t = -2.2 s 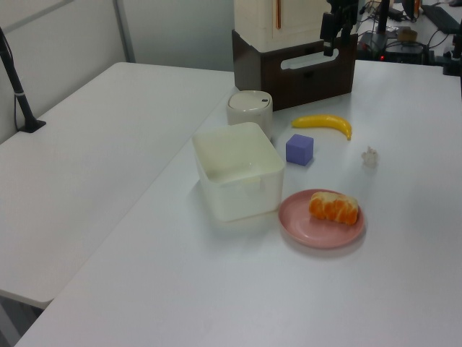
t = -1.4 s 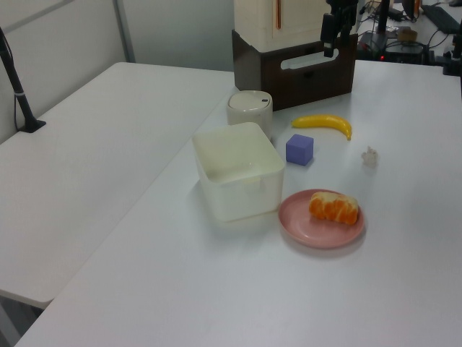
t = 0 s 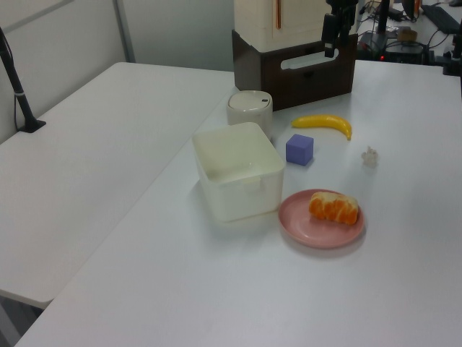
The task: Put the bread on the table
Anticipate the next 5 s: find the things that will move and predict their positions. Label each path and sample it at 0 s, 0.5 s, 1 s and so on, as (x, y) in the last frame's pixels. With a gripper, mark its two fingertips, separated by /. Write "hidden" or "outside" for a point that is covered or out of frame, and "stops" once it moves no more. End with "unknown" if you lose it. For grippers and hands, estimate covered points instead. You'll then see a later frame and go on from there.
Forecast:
orange bread roll: (334, 207) (334, 207) (334, 207) (334, 207) (334, 207) (334, 207) (334, 207) (334, 207) (334, 203) (338, 187) (347, 153)
gripper: (342, 46)/(330, 57) (342, 46)/(330, 58) (342, 47)/(331, 58) (332, 64)/(321, 76) (332, 110)/(321, 127) (345, 132)/(336, 151) (341, 163)/(331, 187) (342, 184)/(335, 210) (340, 194)/(336, 208) (335, 188)/(335, 192) (349, 145)/(349, 147)

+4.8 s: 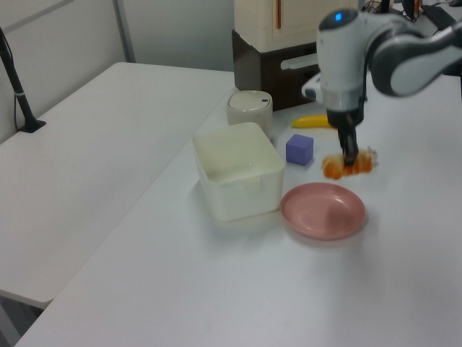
orange bread roll: (347, 164) (347, 139) (344, 148) (331, 150) (326, 165) (323, 173) stops
gripper: (349, 162)/(349, 164) (349, 134)/(350, 136) (346, 146)/(347, 148) (334, 146)/(335, 149) (324, 159)/(324, 169) (320, 140)/(320, 164) (329, 91)/(325, 110) (340, 60)/(331, 74) (340, 44)/(324, 54) (338, 36)/(321, 45) (338, 36)/(321, 45)

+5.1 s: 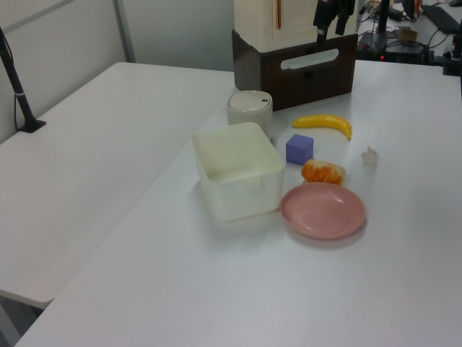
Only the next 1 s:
gripper: (339, 35)/(322, 44) (342, 35)/(325, 44) (348, 39)/(331, 49)

